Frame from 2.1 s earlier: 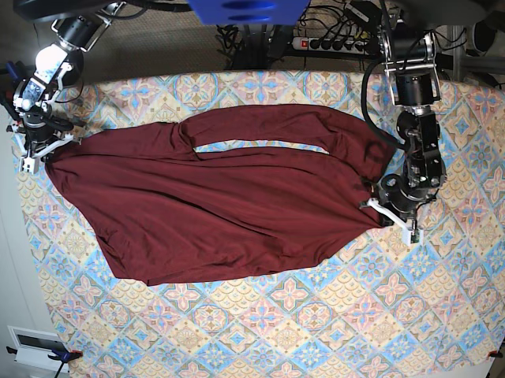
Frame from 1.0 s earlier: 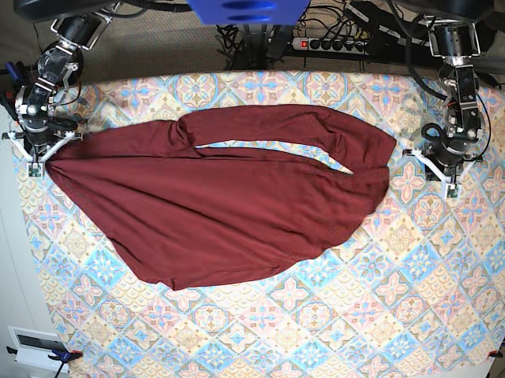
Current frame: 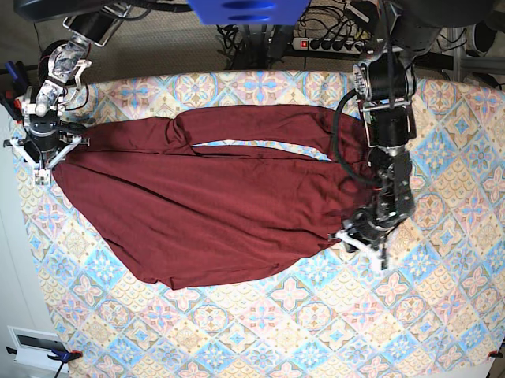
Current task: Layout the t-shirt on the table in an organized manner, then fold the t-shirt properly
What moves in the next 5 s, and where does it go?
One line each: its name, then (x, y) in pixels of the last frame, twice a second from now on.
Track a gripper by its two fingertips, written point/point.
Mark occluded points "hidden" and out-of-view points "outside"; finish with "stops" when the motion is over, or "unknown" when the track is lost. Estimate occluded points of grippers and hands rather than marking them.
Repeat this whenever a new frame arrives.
dark red long-sleeve t-shirt: (223, 193) (224, 192) (229, 193) (251, 191) (268, 189) (268, 189) (268, 189) (268, 189) (270, 191) stops
robot's left gripper: (351, 248)/(344, 249) (322, 243)/(305, 240) (371, 236)/(370, 236) (432, 215)/(431, 215) (449, 199)/(435, 197) (398, 245)/(382, 245) (356, 239)/(341, 235) (376, 242)/(360, 240) (357, 240)/(356, 240) (416, 301)/(415, 301) (444, 319)/(443, 319)
robot's right gripper: (50, 163)/(42, 163) (69, 180)/(61, 180) (101, 187)/(93, 189) (139, 226)/(131, 230) (184, 216)/(177, 220) (197, 186)/(191, 192) (186, 168)/(179, 173) (172, 166)/(165, 171) (172, 166)/(165, 170) (169, 165)/(163, 170) (166, 161)/(159, 166)

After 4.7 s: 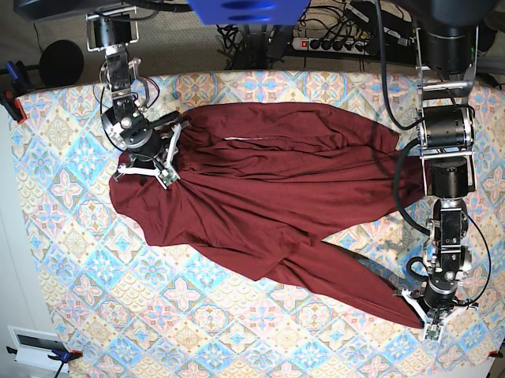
dark red long-sleeve t-shirt: (273, 195) (274, 191) (275, 191) (276, 191) (282, 189) (288, 188) stops
robot's left gripper: (427, 325)/(426, 325) (440, 271)/(433, 270) (429, 233)/(421, 234) (423, 214)/(405, 216) (385, 218)/(372, 216) (462, 218)/(461, 218) (455, 215)/(454, 216) (441, 222)/(436, 224) (430, 218)/(425, 220) (430, 215)/(425, 216) (425, 211)/(420, 213)
robot's right gripper: (167, 162)/(161, 166) (165, 162)/(158, 166) (163, 165)/(157, 170) (163, 166)/(157, 171) (164, 166)/(157, 171) (164, 165)/(157, 170) (176, 217)/(170, 223) (180, 238)/(172, 244) (180, 252)/(165, 264) (181, 228)/(166, 239) (202, 243)/(187, 255)

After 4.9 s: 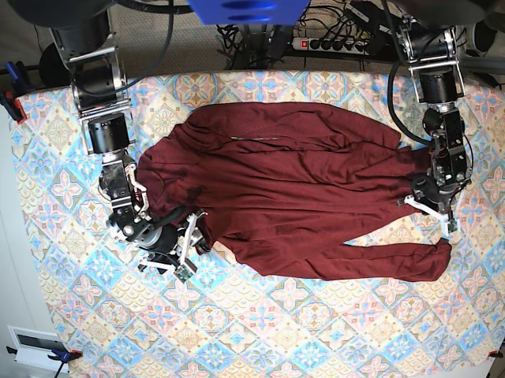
dark red long-sleeve t-shirt: (288, 188) (288, 188) (283, 191) (264, 213) (254, 227) stops
robot's left gripper: (427, 211)/(421, 213) (420, 211)/(415, 213) (420, 211)/(415, 213) (421, 211)/(416, 213) (418, 216)/(413, 218) (390, 202)/(385, 203) (349, 212)/(331, 215) (360, 297)/(360, 297) (358, 256)/(351, 257) (363, 187)/(353, 187) (345, 192)/(344, 192)
robot's right gripper: (202, 246)/(187, 257) (213, 225)/(198, 236) (201, 265)/(200, 266) (98, 317)/(96, 317) (99, 275)/(85, 278) (121, 224)/(107, 230) (132, 209)/(118, 216) (140, 198)/(125, 205) (142, 184)/(128, 191) stops

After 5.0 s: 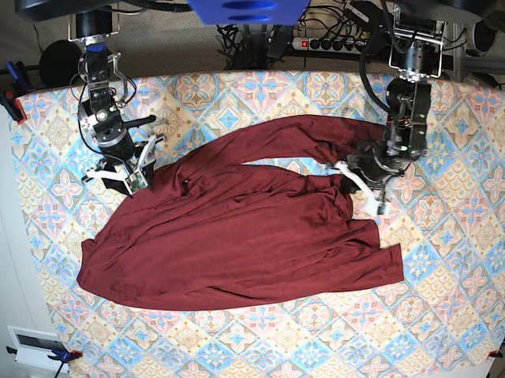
dark red long-sleeve t-shirt: (253, 226) (254, 225) (255, 224) (255, 224) (254, 225) (252, 225) (251, 225) (247, 225) stops
robot's left gripper: (345, 192)/(344, 192) (415, 216)/(414, 216) (410, 213)/(410, 214) (409, 204)/(409, 204) (424, 210)/(424, 210) (426, 210)/(426, 210) (426, 210)/(426, 210) (403, 199)/(402, 199) (404, 235)/(403, 235) (407, 225)/(397, 228) (403, 194)/(389, 199)
robot's right gripper: (144, 183)/(130, 191) (169, 163)/(154, 169) (155, 198)/(140, 202) (153, 201)/(135, 204) (146, 200)/(128, 200) (157, 200)/(140, 198) (120, 209)/(120, 209) (92, 192)/(92, 192) (100, 212)/(99, 212) (103, 208)/(103, 208) (104, 208)/(103, 208)

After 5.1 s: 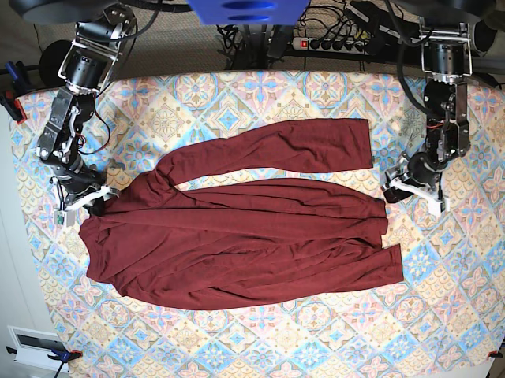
dark red long-sleeve t-shirt: (243, 225) (243, 223) (243, 220) (243, 218) (244, 214) (246, 210) stops
robot's left gripper: (400, 195)/(385, 201) (382, 209)/(372, 214) (381, 206)/(380, 207) (403, 186)/(402, 186) (380, 162)/(378, 162) (375, 132)/(373, 132) (378, 119)/(369, 117) (415, 212)/(403, 216) (381, 225)/(368, 228) (387, 222)/(375, 226) (360, 238)/(360, 238)
robot's right gripper: (103, 208)/(102, 208) (104, 208)/(103, 208) (104, 208)/(103, 208) (106, 192)/(106, 192) (80, 184)/(79, 184) (62, 182)/(62, 182) stops

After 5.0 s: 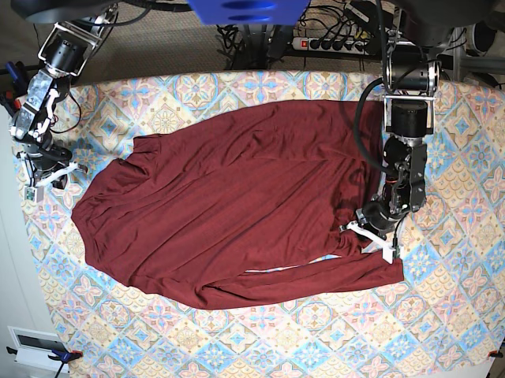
robot's left gripper: (360, 238)/(360, 238) (379, 307)/(379, 307) (392, 320)/(391, 320) (403, 237)/(387, 242) (384, 232)/(369, 237) (369, 275)/(369, 275) (365, 279)/(363, 280) (383, 226)/(368, 231) (360, 229)/(346, 234) (369, 279)/(368, 280) (373, 320)/(373, 321)

